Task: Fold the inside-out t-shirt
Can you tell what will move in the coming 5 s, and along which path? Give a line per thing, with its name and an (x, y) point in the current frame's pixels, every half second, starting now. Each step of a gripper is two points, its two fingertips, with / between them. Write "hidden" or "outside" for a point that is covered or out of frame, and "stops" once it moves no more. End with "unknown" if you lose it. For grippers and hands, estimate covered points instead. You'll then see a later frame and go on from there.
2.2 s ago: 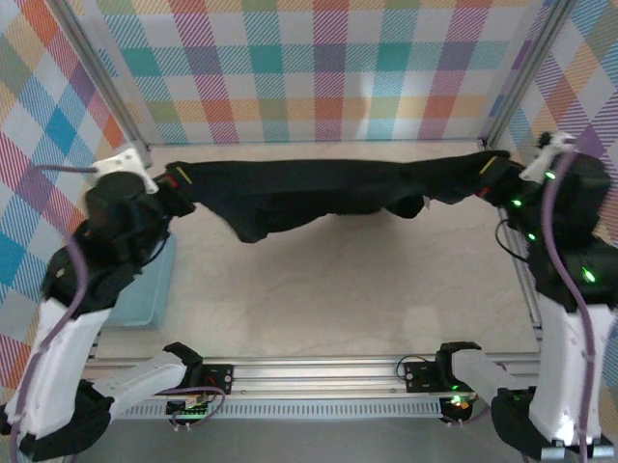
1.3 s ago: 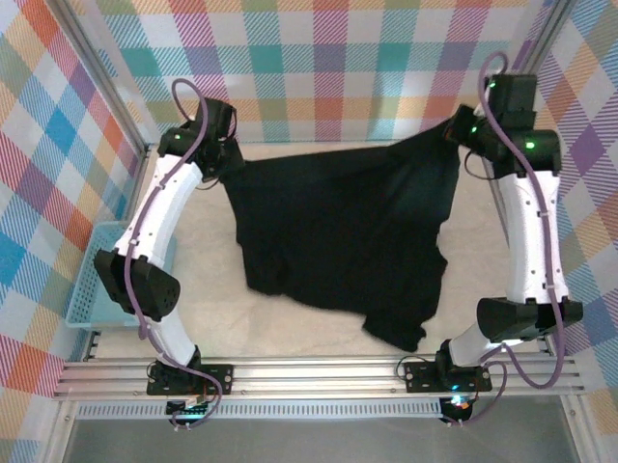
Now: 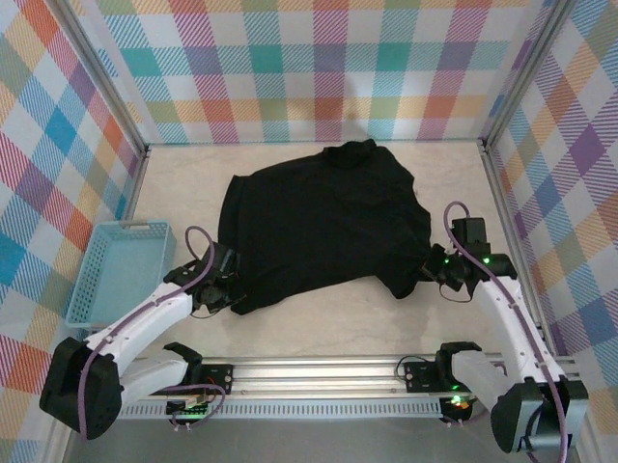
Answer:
black t-shirt: (326, 223) (332, 237) (332, 237) (336, 241) (343, 247) (343, 247) (343, 247) (343, 247) (343, 247) (341, 243) (334, 237)
robot's left gripper: (237, 294)/(237, 294) (224, 302)/(236, 296) (236, 269)/(260, 258) (260, 293)/(285, 287) (252, 221)/(279, 210) (244, 184)/(264, 174) (243, 180)/(260, 172) (251, 181)/(262, 175) (256, 179)/(256, 179) (230, 173)/(230, 173) (209, 164)/(209, 164)
robot's right gripper: (426, 266)/(427, 267) (439, 272)/(453, 283) (391, 239)/(414, 249) (387, 252)/(408, 265) (403, 221)/(424, 237) (379, 185)/(401, 195) (378, 162)/(398, 167) (382, 166)/(400, 169) (392, 169)/(394, 169) (428, 143)/(429, 143) (443, 144)/(444, 144)

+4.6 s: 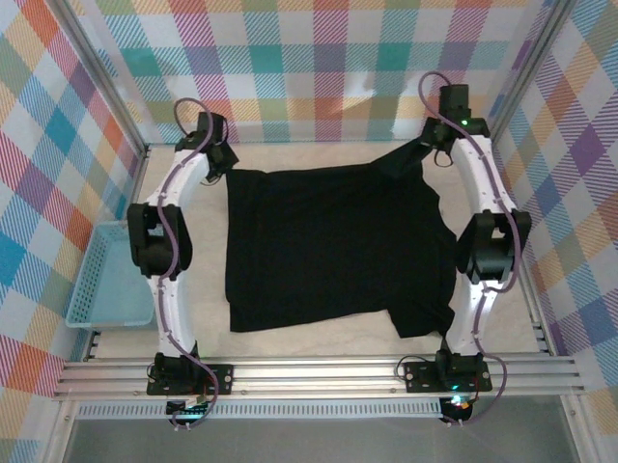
black t-shirt: (341, 242) (333, 236) (400, 236) (463, 259) (463, 279) (457, 284) (408, 279) (359, 279) (337, 284) stops
robot's left gripper: (223, 167)/(223, 167) (203, 161)/(203, 161) (147, 148)/(147, 147) (161, 151)/(165, 147) (322, 233)/(336, 233) (404, 272)/(418, 276) (358, 278)/(367, 279) (250, 301)/(259, 298) (264, 283)/(276, 280) (296, 290)/(314, 289) (302, 292)/(312, 291)
robot's right gripper: (436, 138)/(437, 138) (449, 140)/(450, 140) (522, 121)/(523, 121) (539, 124)/(540, 125) (488, 206)/(489, 206) (505, 221)/(505, 222) (490, 221)/(491, 221) (449, 223)/(450, 223) (476, 240)/(477, 240) stops

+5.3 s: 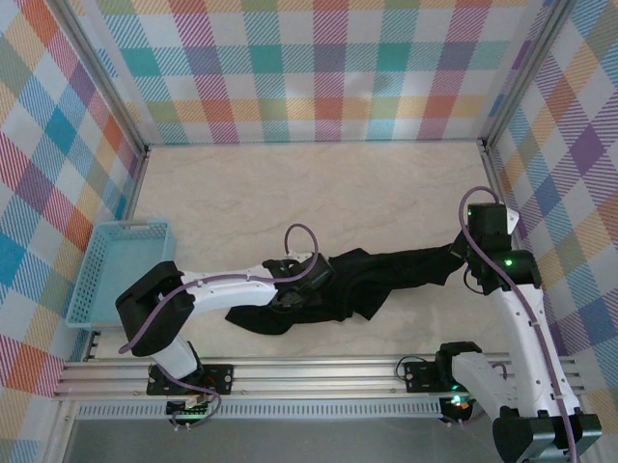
black t-shirt: (337, 286) (328, 261) (325, 243) (343, 254) (348, 263) (328, 262) (317, 253) (316, 242) (317, 233) (318, 238) (318, 242)
robot's left gripper: (306, 293)/(308, 293) (260, 225)/(260, 225) (160, 192)/(160, 192) (92, 181)/(92, 181) (89, 178)/(90, 178) (200, 176)/(201, 176) (203, 184)/(203, 184) (193, 167)/(193, 167) (201, 172)/(201, 172) (197, 195)/(197, 195) (196, 211)/(197, 210)
robot's right gripper: (476, 242)/(477, 242) (497, 203)/(498, 203) (503, 155)/(504, 155) (582, 141)/(583, 141) (612, 119)/(613, 118) (453, 114)/(454, 114) (407, 138)/(407, 138) (404, 98)/(405, 98) (393, 133)/(394, 133) (406, 160)/(407, 160) (407, 208)/(408, 209)

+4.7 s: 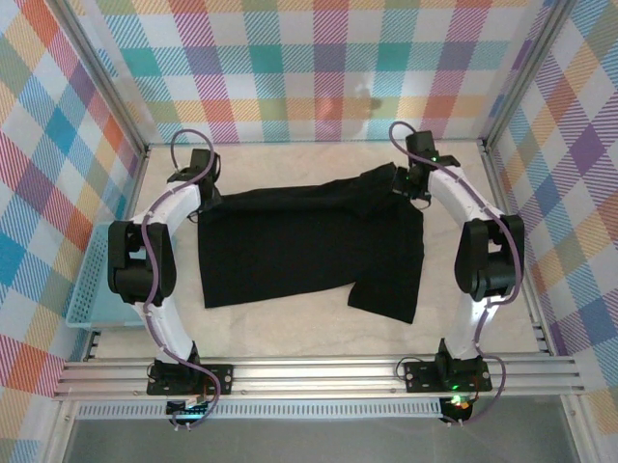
robot's left gripper: (197, 203)/(197, 203) (193, 225)/(200, 221) (191, 194)/(205, 186) (211, 214)/(223, 205) (201, 216)/(215, 202) (200, 212)/(217, 197) (201, 213)/(217, 195) (203, 214)/(225, 193) (205, 240)/(235, 220) (186, 303)/(216, 286) (199, 312)/(219, 299)
robot's right gripper: (405, 189)/(406, 189) (402, 211)/(410, 215) (389, 169)/(408, 176) (367, 170)/(381, 176) (391, 178)/(400, 185) (384, 157)/(395, 164) (389, 163)/(398, 171) (405, 160)/(416, 169) (394, 191)/(411, 200) (387, 256)/(407, 262) (394, 281)/(414, 288)

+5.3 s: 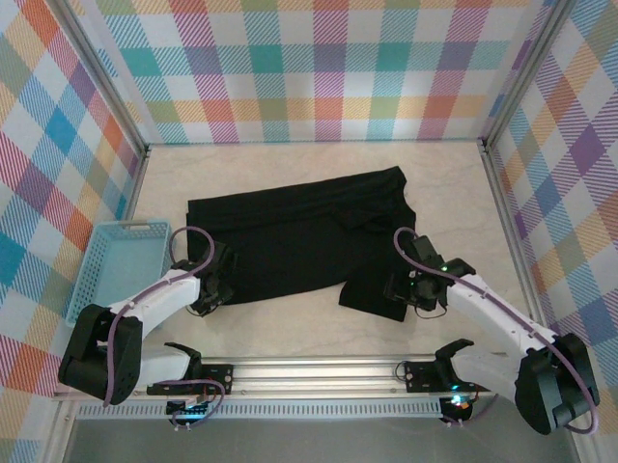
black t-shirt: (311, 242) (311, 242) (312, 241) (313, 239) (314, 235) (315, 232) (314, 228) (312, 225) stops
robot's left gripper: (206, 305)/(218, 296) (209, 302)/(216, 297) (218, 301)/(223, 298) (203, 305)/(218, 294) (214, 306)/(214, 306) (216, 281)/(216, 281) (204, 245)/(204, 245) (203, 237)/(203, 237) (194, 228)/(206, 219) (222, 239)/(234, 231) (218, 239)/(233, 227)
robot's right gripper: (391, 292)/(412, 299) (391, 315)/(406, 319) (410, 295)/(411, 295) (424, 288)/(425, 288) (428, 282)/(429, 282) (428, 255)/(429, 255) (411, 195)/(412, 195) (395, 180)/(398, 181) (386, 187)/(405, 189) (361, 206)/(378, 210) (383, 202)/(401, 210)

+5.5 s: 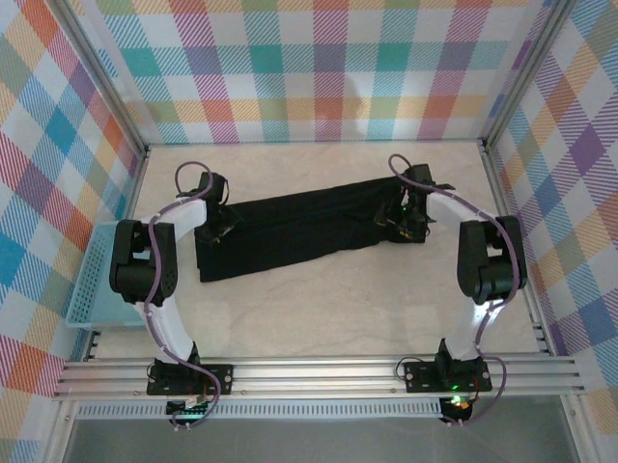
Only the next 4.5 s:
black t-shirt: (309, 226) (309, 226) (310, 227) (312, 230) (317, 235) (333, 241) (339, 248) (316, 252) (306, 257) (297, 260)
robot's left gripper: (218, 239)/(235, 226) (214, 237)/(232, 222) (201, 239)/(223, 220) (202, 243)/(224, 224) (202, 244)/(224, 225) (234, 261)/(260, 244) (228, 269)/(254, 253) (243, 271)/(260, 262) (244, 271)/(254, 265) (241, 273)/(255, 265)
robot's right gripper: (382, 222)/(401, 231) (405, 221)/(427, 234) (392, 193)/(422, 201) (387, 207)/(413, 212) (392, 211)/(397, 212) (432, 219)/(433, 219) (400, 198)/(402, 198) (314, 218)/(316, 218) (275, 232)/(277, 232) (258, 235)/(274, 237)

